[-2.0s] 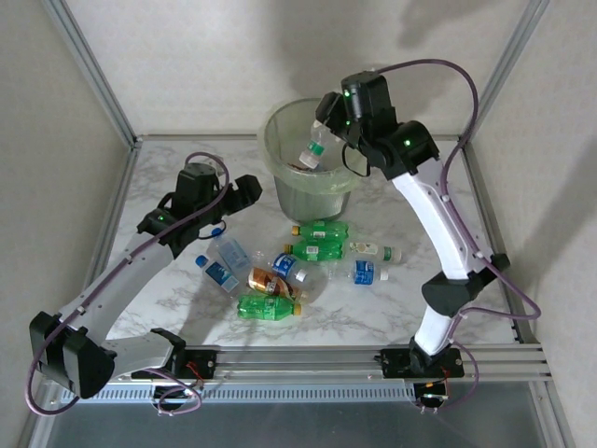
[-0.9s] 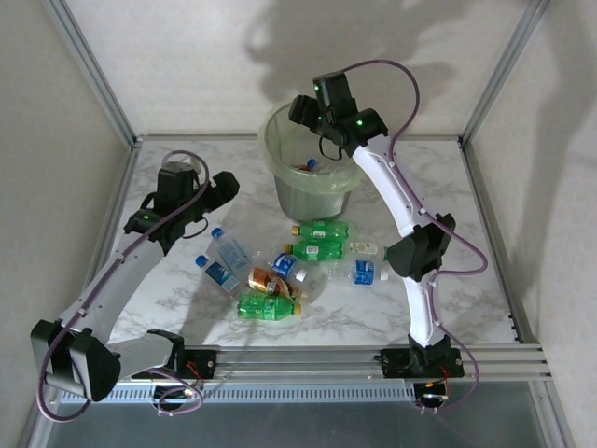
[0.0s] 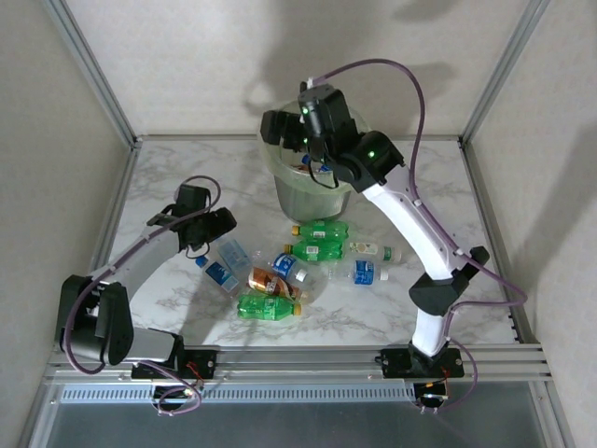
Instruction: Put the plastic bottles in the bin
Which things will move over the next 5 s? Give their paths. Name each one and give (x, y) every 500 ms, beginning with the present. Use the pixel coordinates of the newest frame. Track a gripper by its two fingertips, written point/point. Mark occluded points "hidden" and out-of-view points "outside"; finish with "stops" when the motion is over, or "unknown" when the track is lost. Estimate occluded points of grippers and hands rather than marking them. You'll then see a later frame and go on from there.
pale blue bottle with blue cap: (232, 254) (232, 254) (234, 255) (236, 256) (239, 231) (247, 187) (257, 177) (267, 175) (271, 173) (287, 150) (321, 105)
robot's left gripper: (206, 237)/(228, 223) (212, 242)/(233, 228) (219, 246)/(239, 233) (223, 246)/(240, 236) (224, 222)/(241, 211) (237, 170)/(250, 158) (256, 169)/(269, 162) (261, 164)/(272, 159) (265, 165)/(278, 159) (261, 154)/(280, 143) (221, 146)/(240, 125)
robot's right gripper: (270, 122)/(304, 128) (275, 170)/(308, 174) (281, 176)/(314, 181) (283, 185)/(315, 191) (282, 188)/(313, 194) (257, 194)/(290, 192) (248, 194)/(281, 189) (252, 195)/(281, 191) (260, 195)/(280, 192) (269, 184)/(288, 182) (323, 110)/(342, 112)

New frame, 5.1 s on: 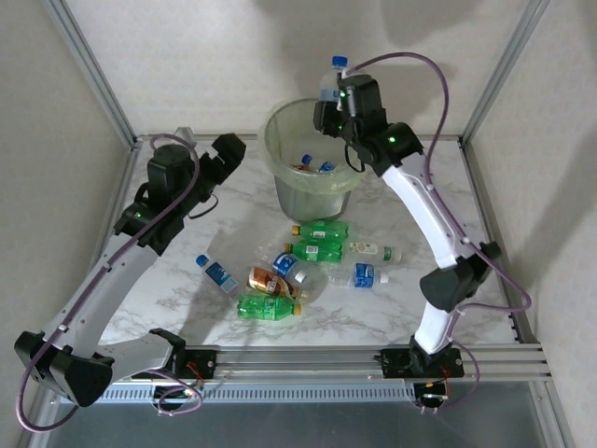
pale blue bottle with blue cap: (332, 91) (319, 143) (309, 165) stops
blue-label bottle with blue cap: (220, 276) (220, 276) (220, 276) (220, 276) (220, 276) (221, 276) (222, 275) (228, 246) (241, 197) (259, 161) (271, 162)
robot's left gripper: (218, 164)/(239, 141) (203, 188)/(224, 163) (189, 228)/(210, 204) (198, 270)/(219, 250) (203, 280)/(224, 261) (207, 280)/(226, 262) (209, 279)/(225, 264) (212, 261)/(226, 249) (231, 181)/(244, 167) (261, 160)/(275, 150) (271, 158)/(284, 149)
robot's right gripper: (323, 110)/(342, 112) (306, 113)/(334, 113) (303, 110)/(334, 112) (305, 132)/(339, 131) (307, 155)/(340, 154) (313, 157)/(346, 157) (314, 158)/(347, 158) (314, 158)/(347, 159) (287, 178)/(315, 174) (271, 191)/(298, 184) (267, 190)/(293, 183)

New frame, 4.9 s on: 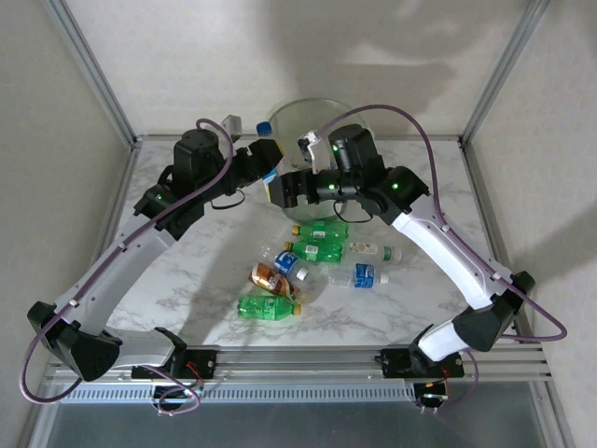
blue-label bottle with blue cap: (270, 162) (273, 162) (276, 162) (281, 157) (298, 132) (316, 108) (311, 107) (301, 138) (295, 158) stops
robot's left gripper: (268, 158)/(282, 149) (273, 160)/(286, 151) (273, 161)/(291, 148) (251, 139)/(275, 123) (227, 139)/(252, 120) (222, 162)/(246, 144) (217, 187)/(240, 170) (219, 196)/(242, 178) (224, 211)/(247, 195) (233, 226)/(253, 212) (240, 228)/(258, 211)
robot's right gripper: (269, 192)/(295, 185) (269, 187)/(290, 181) (272, 186)/(288, 182) (276, 181)/(292, 178) (286, 153)/(304, 151) (307, 124)/(325, 127) (299, 125)/(316, 129) (288, 116)/(315, 124) (298, 127)/(327, 135) (336, 187)/(368, 196) (353, 227)/(385, 235)

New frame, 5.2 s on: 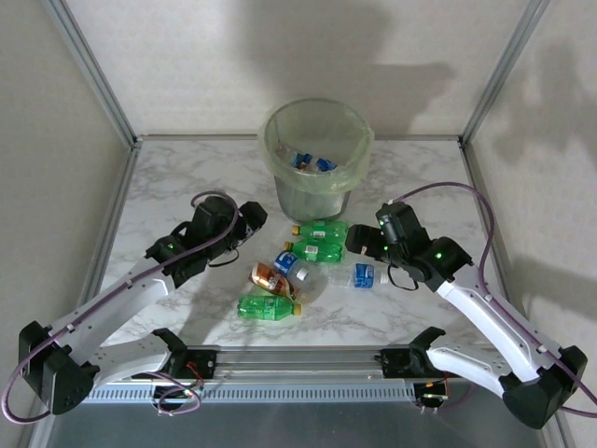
green bottle with yellow cap: (267, 307) (267, 307) (267, 307) (266, 312) (266, 320) (271, 314) (281, 282) (297, 203) (295, 154) (300, 122) (307, 134)
robot's left gripper: (244, 227)/(261, 212) (266, 268)/(293, 272) (264, 285)/(291, 296) (264, 298)/(292, 313) (265, 308)/(290, 323) (269, 303)/(289, 316) (299, 266)/(322, 276) (297, 184)/(321, 181) (291, 134)/(310, 122) (297, 106)/(314, 92) (298, 109)/(316, 95)
robot's right gripper: (353, 237)/(384, 245) (357, 227)/(386, 240) (358, 225)/(386, 241) (360, 224)/(388, 241) (362, 223)/(390, 240) (366, 219)/(394, 236) (370, 210)/(398, 227) (375, 196)/(403, 214) (377, 197)/(403, 213) (374, 202)/(400, 218) (368, 200)/(396, 215)

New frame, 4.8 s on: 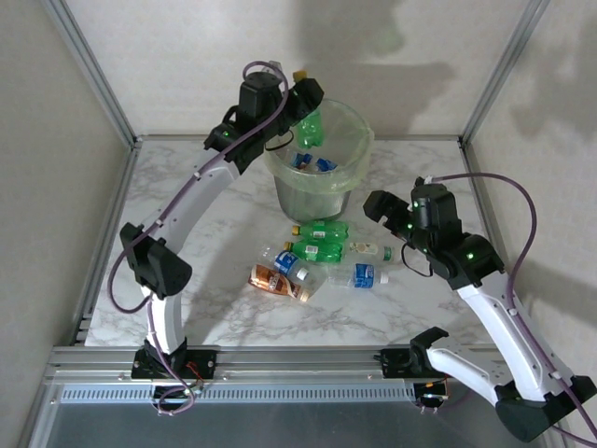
green bottle with yellow cap: (307, 114) (307, 156) (305, 162) stops
robot's left gripper: (301, 103)/(319, 89) (292, 109)/(316, 92) (283, 104)/(309, 87) (252, 127)/(280, 116) (233, 164)/(262, 152) (232, 180)/(259, 166) (233, 184)/(260, 171) (232, 185)/(259, 171) (232, 184)/(258, 170) stops
robot's right gripper: (372, 201)/(399, 217) (371, 196)/(399, 211) (374, 196)/(403, 212) (366, 225)/(391, 244) (354, 254)/(376, 277) (351, 258)/(371, 282) (346, 258)/(366, 282) (342, 257)/(362, 281) (346, 262)/(366, 286) stops

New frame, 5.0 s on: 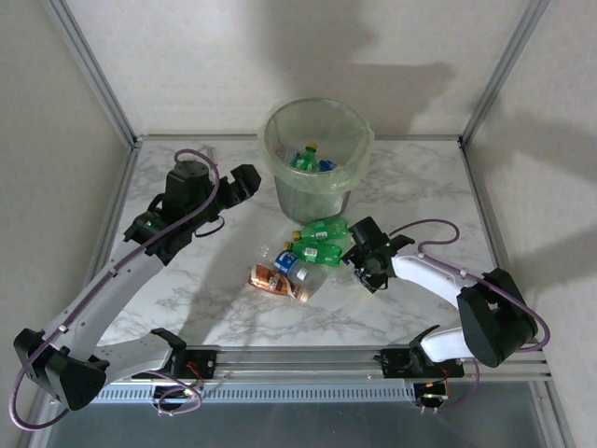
blue-label bottle with white cap: (360, 273) (368, 267) (385, 224) (382, 171) (362, 135) (337, 124) (337, 151) stops
robot's left gripper: (228, 186)/(254, 172) (229, 189)/(254, 175) (237, 186)/(259, 171) (237, 185)/(258, 169) (230, 186)/(252, 170) (224, 188)/(248, 170) (223, 208)/(244, 190) (228, 241)/(246, 223) (212, 254)/(231, 232) (203, 238)/(221, 215) (200, 238)/(218, 215)
robot's right gripper: (350, 263)/(366, 282) (362, 259)/(378, 278) (383, 215)/(400, 234) (386, 150)/(409, 166) (352, 118)/(378, 128) (323, 109)/(356, 116) (332, 119)/(366, 126) (310, 175)/(345, 174) (273, 257)/(300, 244) (262, 288)/(285, 273) (253, 288)/(275, 271)

